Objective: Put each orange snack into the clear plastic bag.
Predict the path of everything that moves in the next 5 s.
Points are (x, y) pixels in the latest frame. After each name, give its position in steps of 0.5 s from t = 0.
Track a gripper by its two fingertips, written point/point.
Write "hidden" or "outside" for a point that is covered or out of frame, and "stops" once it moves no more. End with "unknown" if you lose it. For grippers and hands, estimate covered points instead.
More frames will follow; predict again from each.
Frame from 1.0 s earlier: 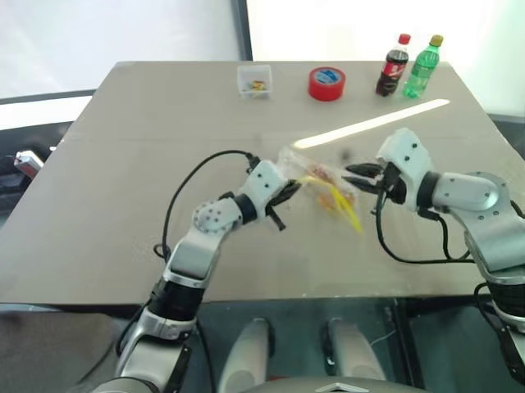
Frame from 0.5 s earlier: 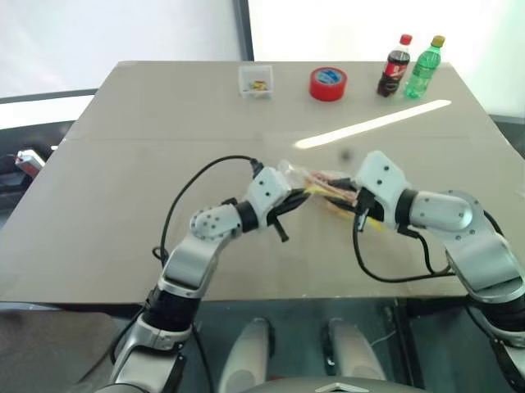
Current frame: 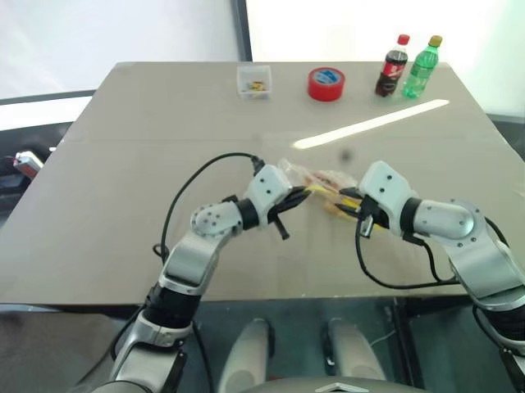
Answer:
clear plastic bag with yellow zip: (326, 189) (326, 190) (326, 190) (327, 188) (327, 187) (329, 187) (329, 187) (330, 188) (330, 188) (333, 175) (340, 143)
orange wrapped snack: (327, 181) (327, 181) (327, 182) (327, 180) (326, 179) (327, 179) (328, 179) (328, 180) (329, 180) (330, 173) (336, 156)
orange wrapped snack: (340, 202) (341, 203) (344, 203) (345, 201) (346, 198) (346, 198) (346, 198) (348, 199) (350, 199) (354, 184) (362, 147)
left gripper: (308, 188)/(312, 192) (308, 188)/(311, 192) (307, 189)/(310, 192) (304, 188)/(307, 191) (300, 187)/(304, 190) (304, 188)/(306, 192) (304, 189)/(307, 192) (305, 190)/(307, 193) (303, 190)/(306, 193) (302, 172)/(304, 176) (299, 130)/(302, 134)
right gripper: (338, 191)/(334, 204) (339, 194)/(336, 203) (341, 198)/(339, 203) (342, 193)/(338, 206) (344, 188)/(338, 208) (333, 188)/(329, 201) (332, 195)/(332, 199) (339, 200)/(338, 204) (354, 207)/(353, 211) (369, 184)/(367, 189) (381, 117)/(380, 121)

